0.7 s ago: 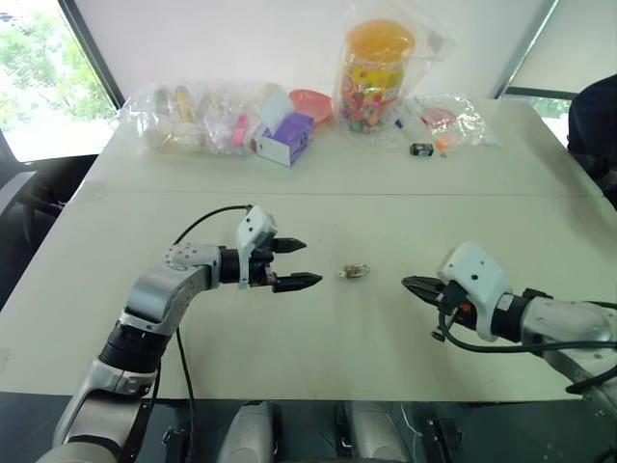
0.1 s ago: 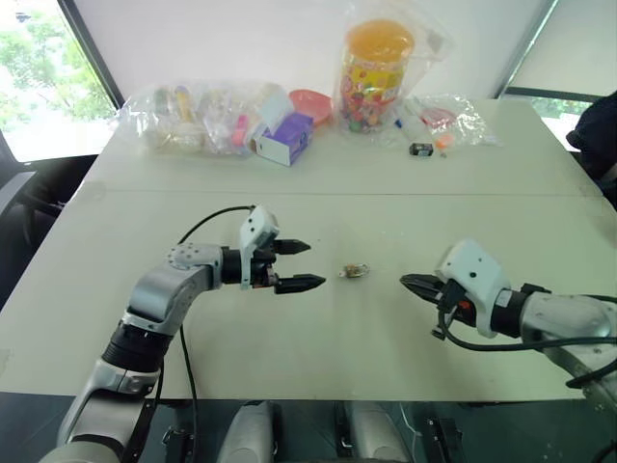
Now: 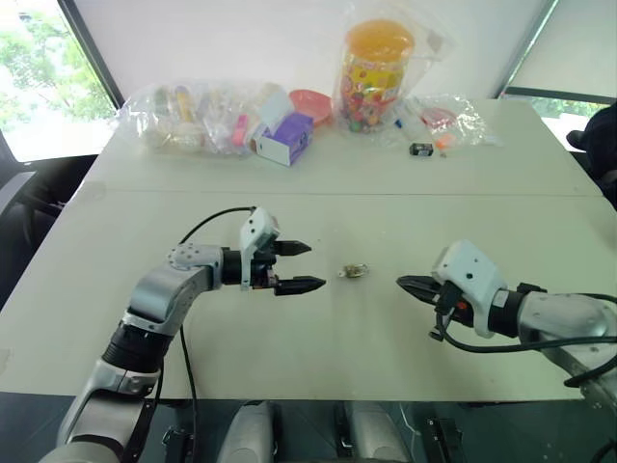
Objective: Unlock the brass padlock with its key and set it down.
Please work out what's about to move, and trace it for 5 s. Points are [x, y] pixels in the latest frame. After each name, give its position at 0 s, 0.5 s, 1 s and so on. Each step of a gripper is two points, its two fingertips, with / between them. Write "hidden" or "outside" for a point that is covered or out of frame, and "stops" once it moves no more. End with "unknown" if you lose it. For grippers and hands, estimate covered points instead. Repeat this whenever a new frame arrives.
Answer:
brass padlock: [357, 271] [357, 271] [357, 271] [357, 271] [359, 272] [356, 263] [347, 248] [347, 251] [347, 253] [349, 248] [348, 244]
small metal key: [343, 274] [343, 274] [343, 274] [343, 274] [345, 273] [340, 262] [330, 248] [330, 251] [328, 252] [329, 246] [331, 242]
left gripper: [312, 249]/[326, 282] [305, 252]/[319, 287] [298, 253]/[312, 289] [292, 249]/[308, 285] [294, 249]/[310, 284] [307, 242]/[323, 274] [326, 236]/[336, 257] [329, 247]/[332, 252] [330, 249]/[331, 252] [332, 243]/[336, 251] [333, 240]/[342, 251]
right gripper: [398, 279]/[396, 282] [382, 260]/[373, 287] [366, 251]/[353, 291] [347, 256]/[339, 292] [350, 260]/[347, 286] [346, 254]/[345, 271] [335, 239]/[335, 257] [334, 241]/[335, 258] [333, 242]/[332, 261] [335, 237]/[335, 257] [339, 230]/[340, 255]

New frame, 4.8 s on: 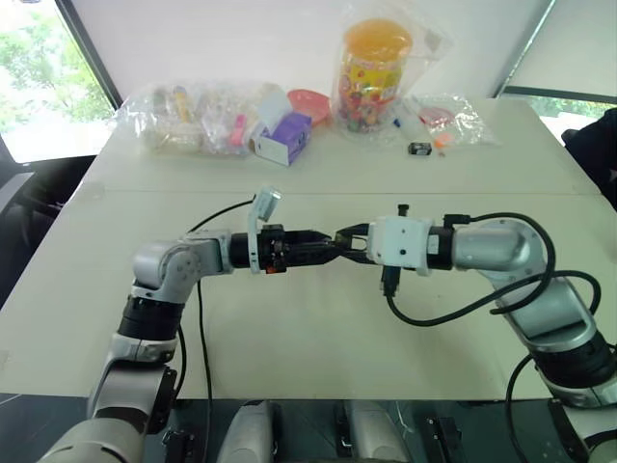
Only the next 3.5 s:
brass padlock: [350, 243] [346, 246] [341, 248] [338, 250] [340, 249] [345, 231] [362, 262] [358, 272]
small metal key: [331, 242] hidden hidden hidden hidden hidden hidden [341, 271]
left gripper: [333, 238]/[342, 251] [333, 242]/[341, 251] [333, 246]/[339, 252] [333, 249]/[337, 252] [334, 247]/[337, 251] [337, 229]/[343, 231] [359, 259]/[363, 262] [327, 258]/[342, 278]
right gripper: [336, 232]/[339, 253] [343, 227]/[341, 258] [351, 221]/[342, 262] [351, 223]/[346, 235] [342, 236]/[340, 241] [353, 260]/[350, 264] [371, 276]/[369, 280] [388, 275]/[386, 278]

